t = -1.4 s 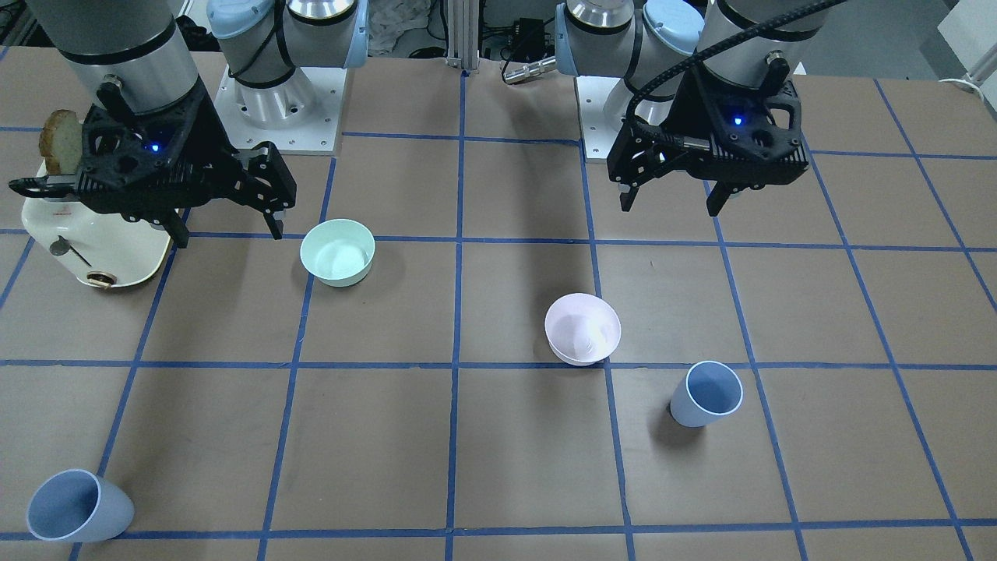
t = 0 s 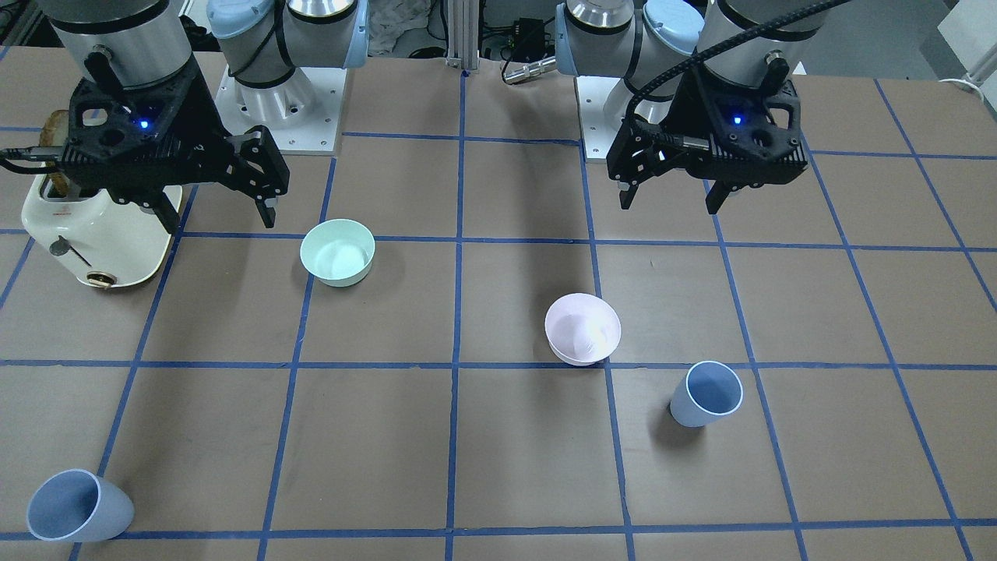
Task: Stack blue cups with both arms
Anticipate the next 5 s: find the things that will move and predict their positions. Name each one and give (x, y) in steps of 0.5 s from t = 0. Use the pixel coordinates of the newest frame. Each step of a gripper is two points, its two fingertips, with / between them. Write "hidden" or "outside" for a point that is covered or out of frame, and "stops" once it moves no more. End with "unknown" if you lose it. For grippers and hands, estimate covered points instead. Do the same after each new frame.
blue cup: (706, 393) (706, 393) (703, 395) (698, 400) (658, 390) (528, 342) (468, 312) (462, 297) stops
blue cup: (79, 506) (79, 506) (79, 506) (79, 506) (79, 506) (79, 506) (85, 504) (94, 501) (161, 447) (250, 376) (384, 289)
robot's left gripper: (704, 221)/(626, 217) (714, 323)/(644, 325) (727, 378)/(668, 385) (699, 395)/(677, 398) (639, 401)/(636, 401) (479, 350)/(476, 350) (438, 297)/(435, 298) (452, 292)/(432, 295) (550, 255)/(480, 256) (645, 200)/(569, 197) (676, 197)/(601, 193)
robot's right gripper: (271, 224)/(184, 229) (271, 224)/(184, 229) (231, 270)/(145, 271) (106, 376)/(20, 373) (85, 455)/(4, 455) (71, 479)/outside (80, 491)/(7, 489) (72, 498)/(54, 498) (81, 490)/(77, 490) (216, 379)/(212, 379) (374, 271)/(370, 270)

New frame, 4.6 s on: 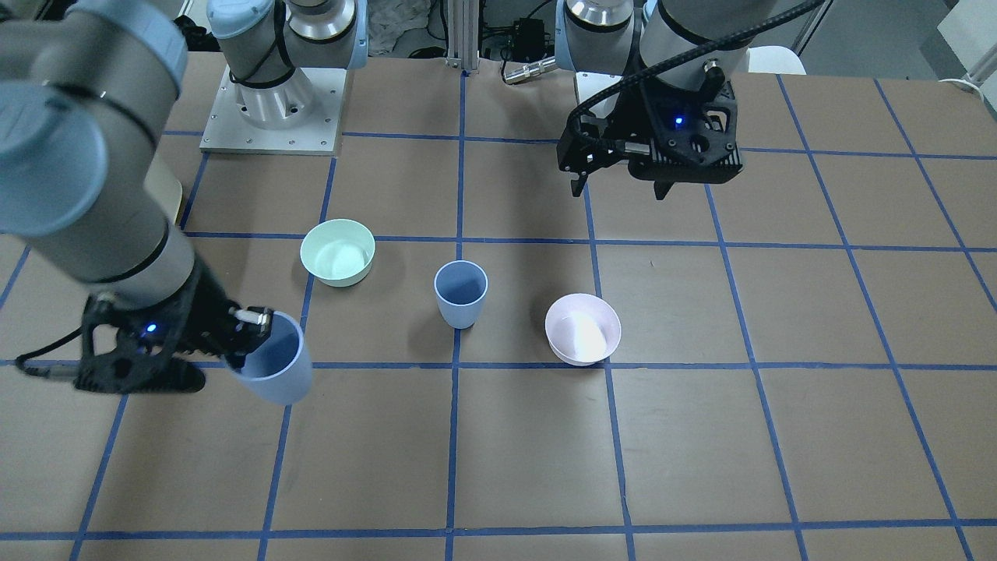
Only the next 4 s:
blue cup: (273, 358) (402, 278) (456, 260) (460, 262) (460, 266) (461, 270) stops
robot's left gripper: (652, 196)/(577, 193) (678, 199)/(603, 194) stops
robot's right gripper: (242, 359)/(238, 359) (384, 263)/(381, 263) (429, 250)/(426, 250) (434, 250)/(431, 250) (436, 259)/(432, 258) (442, 275)/(406, 273) (318, 295)/(240, 297) (266, 232)/(180, 236) (270, 220)/(184, 226)

